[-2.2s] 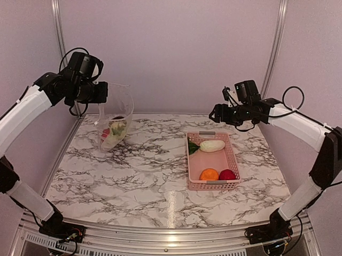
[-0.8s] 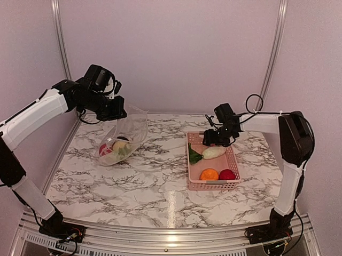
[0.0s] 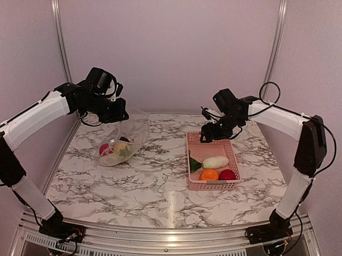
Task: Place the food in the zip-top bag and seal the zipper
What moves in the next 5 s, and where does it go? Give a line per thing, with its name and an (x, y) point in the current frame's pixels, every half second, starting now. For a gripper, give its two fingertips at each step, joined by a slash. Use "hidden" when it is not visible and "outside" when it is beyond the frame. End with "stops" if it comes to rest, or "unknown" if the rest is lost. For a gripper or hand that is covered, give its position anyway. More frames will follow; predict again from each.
clear zip-top bag: (125, 138) (125, 138) (126, 139) (125, 140) (125, 143) (124, 143) (123, 143) (123, 144) (123, 145) stops
white radish with green leaves: (210, 163) (210, 162) (211, 161) (212, 159) (213, 158) (215, 158) (219, 160) (220, 161) (219, 162) (220, 163) (212, 140)
robot's left gripper: (128, 118)/(128, 118) (129, 119)/(129, 119) (129, 119)/(129, 119) (130, 117)/(130, 117) (128, 120)/(128, 120) (121, 127)/(121, 127) (123, 127)/(123, 127) (124, 128)/(124, 128) (126, 131)/(126, 131) stops
robot's right gripper: (201, 141)/(214, 139) (209, 159)/(221, 153) (207, 162)/(220, 155) (207, 153)/(217, 150) (203, 153)/(215, 152) (197, 155)/(209, 153) (204, 155)/(216, 151) (202, 149)/(215, 146) (207, 148)/(221, 146) (211, 164)/(224, 160) (209, 151)/(218, 149)

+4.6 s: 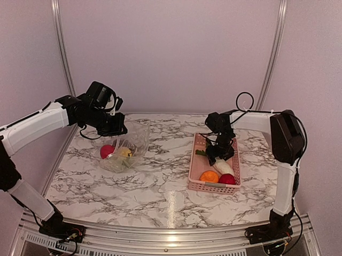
clear zip-top bag: (124, 146) (125, 147) (133, 141) (142, 135) (143, 133) (139, 131) (139, 137) (146, 131) (144, 128) (126, 130) (126, 138)
white radish with green leaves: (220, 163) (211, 137) (184, 112) (156, 86) (150, 130) (147, 127) (148, 132) (151, 128) (145, 128) (127, 137) (130, 145)
robot's left gripper: (126, 132)/(126, 132) (127, 132)/(127, 132) (136, 120)/(136, 120) (140, 109)/(140, 109) (140, 109)/(140, 109) (122, 96)/(122, 96) (133, 118)/(133, 118) (136, 116)/(136, 116) (130, 101)/(130, 101) (130, 113)/(130, 113) (131, 118)/(131, 118)
robot's right gripper: (211, 164)/(223, 161) (206, 140)/(214, 139) (169, 89)/(176, 90) (152, 81)/(158, 83) (151, 87)/(165, 89) (174, 89)/(188, 91) (153, 115)/(166, 117) (157, 125)/(158, 125) (153, 102)/(153, 102) (150, 105)/(158, 108) (181, 109)/(199, 113)

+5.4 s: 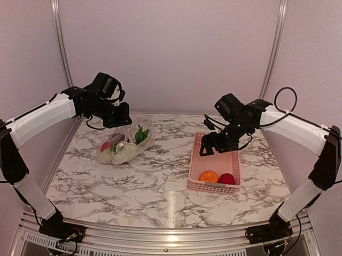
clear zip-top bag: (127, 139) (127, 140) (127, 140) (127, 141) (127, 141) (127, 141) (126, 139) (126, 137) (131, 127) (134, 134) (135, 135)
white radish with green leaves: (131, 146) (131, 147) (131, 147) (131, 148) (131, 148) (131, 148) (129, 148) (131, 145) (141, 135) (143, 141) (143, 141)
red apple: (227, 181) (227, 181) (227, 181) (222, 173) (207, 150) (164, 129) (142, 126) (125, 149) (132, 141) (135, 149) (136, 149)
robot's left gripper: (131, 122)/(131, 122) (130, 123)/(130, 123) (130, 124)/(130, 124) (130, 127)/(130, 127) (130, 127)/(130, 127) (130, 127)/(130, 127) (132, 120)/(132, 120) (128, 115)/(128, 115) (119, 112)/(119, 112) (122, 116)/(122, 116) (125, 118)/(125, 118)
robot's right gripper: (201, 154)/(218, 151) (212, 171)/(228, 165) (218, 180)/(234, 173) (221, 181)/(232, 176) (202, 148)/(213, 145) (158, 122)/(167, 122) (137, 126)/(148, 125) (137, 119)/(152, 116) (182, 128)/(200, 125) (202, 169)/(220, 163) (204, 177)/(223, 171)

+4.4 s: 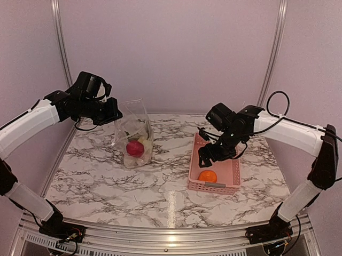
clear zip-top bag: (134, 134) (135, 135) (136, 135) (137, 136) (139, 137) (139, 137) (139, 137) (140, 137) stops
white radish with green leaves: (143, 141) (143, 141) (144, 141) (145, 141) (147, 141) (147, 141) (147, 141) (148, 142) (148, 143) (148, 145) (148, 146)
orange: (207, 178) (208, 178) (209, 178) (210, 179) (210, 178) (211, 177) (202, 151) (175, 122) (152, 112) (151, 138) (150, 137)
robot's left gripper: (122, 116)/(122, 116) (125, 118)/(125, 118) (126, 118)/(126, 118) (126, 118)/(126, 118) (128, 119)/(128, 119) (128, 119)/(128, 119) (128, 119)/(128, 119) (130, 121)/(130, 121) (131, 120)/(131, 120) (132, 120)/(132, 120) (137, 120)/(137, 120)
robot's right gripper: (200, 165)/(217, 159) (205, 178)/(224, 171) (203, 181)/(221, 175) (206, 178)/(218, 174) (203, 181)/(219, 175) (205, 179)/(216, 175) (198, 146)/(208, 143) (166, 112)/(177, 109) (146, 109)/(157, 106) (145, 112)/(162, 107) (153, 119)/(167, 115)

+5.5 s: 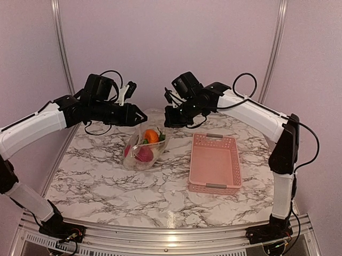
clear zip-top bag: (147, 141) (156, 147) (156, 147) (157, 148) (159, 149) (159, 149) (153, 146) (162, 151) (170, 156) (170, 161) (172, 160)
white radish with green leaves: (153, 148) (160, 154) (160, 154) (161, 155) (162, 156) (162, 157) (158, 160) (166, 167) (170, 174) (169, 176) (167, 175)
red apple: (144, 155) (151, 160) (151, 160) (152, 161) (152, 162) (152, 162) (142, 160) (148, 163) (152, 167) (151, 166) (150, 164)
orange: (151, 138) (157, 143) (157, 143) (158, 144) (159, 145) (160, 146) (155, 146) (162, 152) (172, 160) (174, 162) (174, 162)
robot's left gripper: (141, 119)/(147, 119) (122, 147)/(126, 155) (138, 152)/(143, 164) (147, 150)/(150, 158) (152, 155)/(154, 161) (154, 156)/(154, 156) (145, 132)/(145, 132) (153, 137)/(153, 137) (160, 139)/(160, 139) (155, 135)/(155, 135) (154, 134)/(154, 134)
robot's right gripper: (166, 125)/(167, 125) (176, 135)/(176, 135) (174, 135)/(174, 135) (175, 136)/(175, 136) (176, 139)/(176, 139) (176, 141)/(176, 141) (185, 97)/(193, 101) (170, 104)/(176, 103) (162, 109)/(165, 102) (147, 141)/(149, 132) (150, 129)/(151, 126)

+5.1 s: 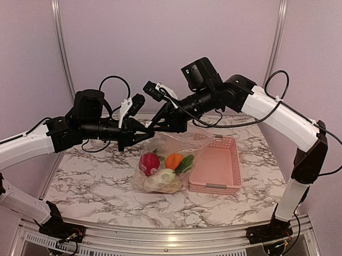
clear zip-top bag: (172, 159) (173, 158) (173, 158) (173, 158) (173, 157) (171, 156) (165, 151) (162, 150) (160, 150) stops
white radish with green leaves: (167, 175) (166, 174) (166, 174) (165, 175) (165, 175) (164, 173) (161, 168) (158, 166) (153, 165) stops
red apple: (150, 163) (150, 162) (150, 162) (149, 162) (149, 162) (148, 160) (144, 155) (142, 154) (138, 153) stops
orange: (174, 162) (175, 162) (175, 162) (175, 163) (175, 163) (174, 162) (172, 161) (170, 161) (165, 161) stops
robot's left gripper: (154, 134)/(154, 134) (154, 133)/(154, 133) (154, 133)/(154, 133) (153, 132)/(154, 134) (155, 129)/(155, 130) (153, 127)/(153, 127) (144, 121)/(144, 121) (137, 118)/(137, 118) (132, 117)/(132, 117) stops
robot's right gripper: (150, 129)/(151, 126) (150, 128)/(152, 124) (149, 124)/(152, 120) (151, 125)/(152, 123) (153, 124)/(153, 123) (154, 123)/(155, 121) (169, 126)/(170, 124) (184, 130)/(185, 129) (195, 136)/(197, 135) (187, 138)/(193, 131) (180, 137)/(182, 134)

